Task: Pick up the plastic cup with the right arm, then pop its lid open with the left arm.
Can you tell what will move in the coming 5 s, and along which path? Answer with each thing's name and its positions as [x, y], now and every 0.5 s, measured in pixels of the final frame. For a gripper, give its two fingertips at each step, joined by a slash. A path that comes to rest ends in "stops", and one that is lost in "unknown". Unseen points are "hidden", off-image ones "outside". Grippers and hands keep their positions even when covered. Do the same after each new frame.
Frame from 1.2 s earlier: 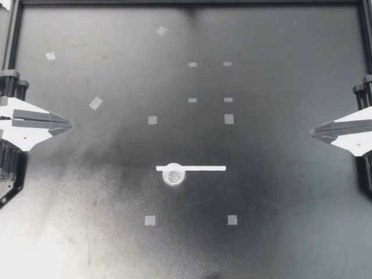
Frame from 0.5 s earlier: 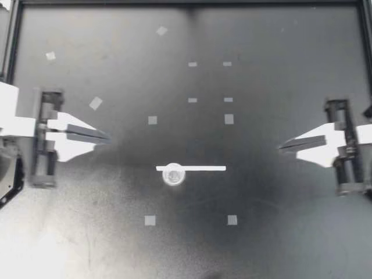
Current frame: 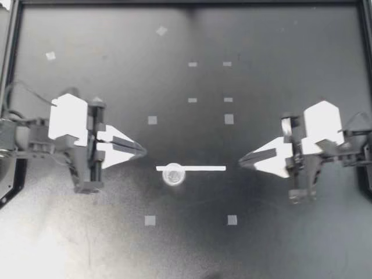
translucent plastic cup: [174, 174] [174, 174] [174, 174] [174, 174] [177, 174] [177, 174] [177, 175] [177, 175] [178, 174] [189, 165] [202, 160]
clear plastic lid: [174, 174] [174, 174] [174, 174] [173, 174] [171, 175] [171, 175] [171, 176] [171, 176] [173, 174] [186, 165] [201, 160]
robot's left gripper: [138, 149]/[138, 149] [155, 161]/[155, 162] [166, 171]/[166, 172] [164, 173]/[164, 174] [164, 174]/[164, 174] [164, 174]/[164, 174] [163, 174]/[163, 175] [163, 175]/[163, 175] [166, 169]/[166, 170] [100, 142]/[100, 143] [169, 160]/[169, 160]
robot's right gripper: [248, 159]/[248, 159] [217, 172]/[217, 172] [212, 179]/[211, 167] [196, 188]/[197, 164] [191, 189]/[192, 164] [188, 183]/[189, 153] [182, 186]/[181, 154] [180, 185]/[180, 160] [180, 181]/[180, 163] [200, 168]/[198, 150] [213, 166]/[210, 147]

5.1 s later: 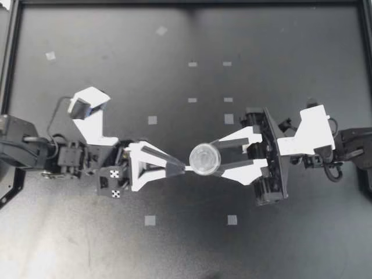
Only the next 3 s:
translucent plastic cup: [205, 159] [213, 165] [203, 173] [205, 168] [207, 164] stops
clear plastic lid: [205, 159] [212, 165] [196, 181] [194, 191] [191, 201] stops
robot's left gripper: [177, 166]/[176, 167] [185, 160]/[173, 174] [184, 158]/[170, 172] [176, 154]/[170, 188] [159, 146]/[153, 189] [155, 147]/[149, 190] [161, 145]/[155, 189]
robot's right gripper: [212, 168]/[209, 149] [220, 173]/[216, 154] [210, 178]/[207, 160] [210, 175]/[206, 157] [213, 172]/[209, 155] [212, 173]/[208, 156] [211, 173]/[207, 156]

